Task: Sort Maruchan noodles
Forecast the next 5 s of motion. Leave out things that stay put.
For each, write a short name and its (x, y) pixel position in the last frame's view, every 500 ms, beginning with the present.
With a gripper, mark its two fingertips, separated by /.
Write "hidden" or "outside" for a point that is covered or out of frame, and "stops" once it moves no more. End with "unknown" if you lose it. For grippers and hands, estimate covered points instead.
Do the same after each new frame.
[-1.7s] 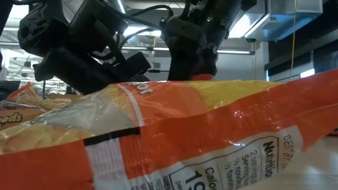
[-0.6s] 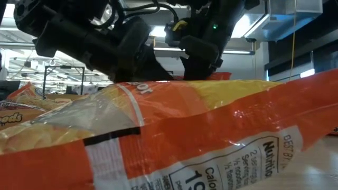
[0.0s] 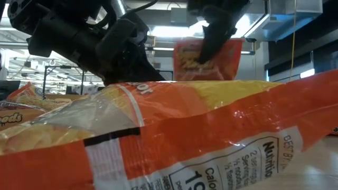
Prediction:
orange ramen packet: (207, 62) (229, 74) (242, 81) hidden hidden hidden hidden hidden hidden hidden hidden
robot's left gripper: (169, 99)/(174, 93) (167, 102)/(172, 96) (167, 103)/(172, 97) (167, 103)/(172, 97) (164, 96)/(166, 89) (75, 91)/(72, 78) (22, 118)/(26, 109) (141, 114)/(138, 110) (110, 93)/(105, 87) (78, 112)/(70, 111) (84, 111)/(78, 111)
robot's right gripper: (200, 63)/(202, 63) (233, 62)/(236, 63) (236, 92)/(239, 93) (239, 100)/(245, 101) (224, 71)/(231, 76) (194, 37)/(194, 49) (182, 67)/(179, 75) (184, 72)/(182, 79) (170, 50)/(172, 66) (148, 80)/(158, 104) (123, 103)/(138, 130)

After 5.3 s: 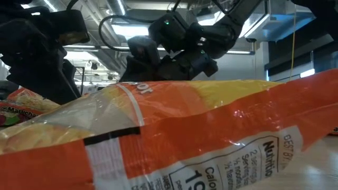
orange ramen packet: hidden hidden (164, 77) (222, 55) (242, 75) hidden hidden hidden hidden hidden hidden
robot's left gripper: (86, 110)/(81, 110) (82, 102)/(73, 99) (78, 63)/(65, 51) (95, 56)/(87, 49) (97, 54)/(91, 44) (98, 53)/(92, 44) (98, 53)/(92, 43) (113, 54)/(112, 45) (134, 56)/(132, 45) (130, 67)/(120, 48) (93, 64)/(51, 12)
robot's right gripper: (106, 100)/(122, 129) (109, 105)/(114, 115) (153, 79)/(156, 84) (222, 50)/(224, 50) (237, 78)/(240, 77) (237, 98)/(240, 97) (236, 97)/(243, 95) (223, 41)/(225, 52) (235, 38)/(225, 59) (230, 35)/(219, 65) (262, 27)/(247, 101)

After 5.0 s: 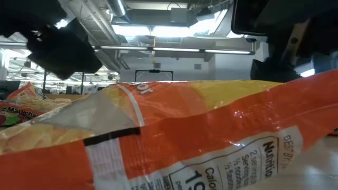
orange and yellow ramen packet with nutrition label: (172, 138) (178, 139) (181, 138) (181, 138) (181, 138) (181, 138) (193, 143) (196, 145) stops
robot's left gripper: (96, 62)/(57, 13) (111, 127)/(78, 97) (123, 70)/(116, 50) outside outside (3, 113)/outside (134, 118)/(117, 121) (110, 89)/(101, 77) (109, 130)/(115, 131) (110, 125)/(117, 128) (134, 99)/(140, 98)
robot's right gripper: (261, 28)/(246, 97) (245, 40)/(250, 139) (222, 59)/(228, 88) (198, 103)/(203, 109) (193, 104)/(197, 108) (196, 106)/(196, 108) (189, 96)/(189, 96) (160, 85)/(165, 91) (173, 116)/(176, 114) (191, 92)/(195, 94) (179, 96)/(186, 115)

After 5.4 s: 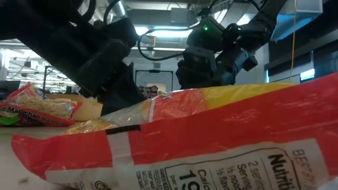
pink and green ramen packet: hidden (190, 108) (184, 104) (179, 98) (172, 79) (178, 62) (177, 71) (176, 88) hidden hidden hidden
robot's left gripper: (141, 120)/(148, 122) (139, 122)/(145, 126) (141, 122)/(147, 125) (141, 121)/(148, 125) (116, 96)/(111, 99) (120, 92)/(114, 95) (113, 112)/(109, 112) (117, 110)/(114, 110) (120, 108)/(117, 107) (120, 108)/(117, 107) (124, 101)/(123, 100)
robot's right gripper: (174, 111)/(183, 130) (166, 96)/(174, 121) (165, 98)/(176, 123) (160, 100)/(166, 111) (167, 71)/(169, 78) (176, 55)/(177, 56) (174, 71)/(173, 71) (174, 91)/(173, 91) (175, 105)/(174, 105) (176, 100)/(176, 99) (181, 70)/(180, 73)

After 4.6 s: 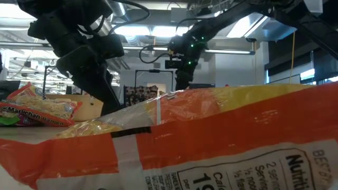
orange Maruchan ramen packet: (38, 107) (38, 107) (38, 107) (41, 107) (63, 110) (110, 115) (119, 116) (119, 116) (119, 116) (119, 116) hidden
pink and green ramen packet: (13, 118) (13, 118) (13, 118) (14, 118) (20, 118) (26, 116) (27, 116) (39, 117) (48, 120) (56, 122) (61, 121)
robot's left gripper: (120, 108)/(117, 107) (120, 94)/(119, 91) (38, 81)/(37, 78) (2, 95)/outside (47, 103)/(44, 105) (58, 94)/(60, 94) (22, 105)/(32, 109) (39, 112)/(36, 114) (62, 109)/(41, 109) (111, 91)/(94, 95) (40, 100)/(20, 92)
robot's right gripper: (175, 98)/(176, 96) (181, 60)/(180, 67) (179, 82)/(172, 88) (165, 97)/(158, 101) (157, 91)/(152, 94) (157, 91)/(151, 94) (151, 84)/(146, 87) (157, 93)/(151, 94) (156, 93)/(154, 99) (153, 86)/(155, 99) (128, 83)/(131, 96)

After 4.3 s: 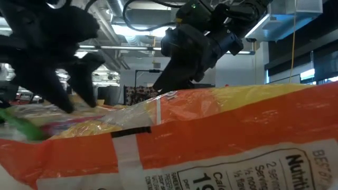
pink and green ramen packet: (54, 122) (59, 121) (64, 120) (69, 119) (65, 119) (62, 119) (57, 118) (50, 117) (55, 118) (69, 121) (69, 121)
robot's left gripper: (92, 109)/(71, 115) (84, 70)/(68, 58) (36, 120)/(20, 121) (25, 122)/(12, 128) (6, 118)/outside (14, 116)/outside (5, 118)/outside (12, 114)/(3, 119) (38, 107)/(36, 111) (30, 87)/(20, 85) (69, 66)/(61, 59)
robot's right gripper: (154, 88)/(156, 100) (138, 75)/(141, 89) (128, 108)/(132, 115) (130, 115)/(127, 120) (104, 87)/(112, 91) (84, 110)/(95, 111) (83, 122)/(94, 123) (81, 125)/(92, 127) (86, 99)/(100, 105) (113, 33)/(123, 53) (117, 87)/(126, 102)

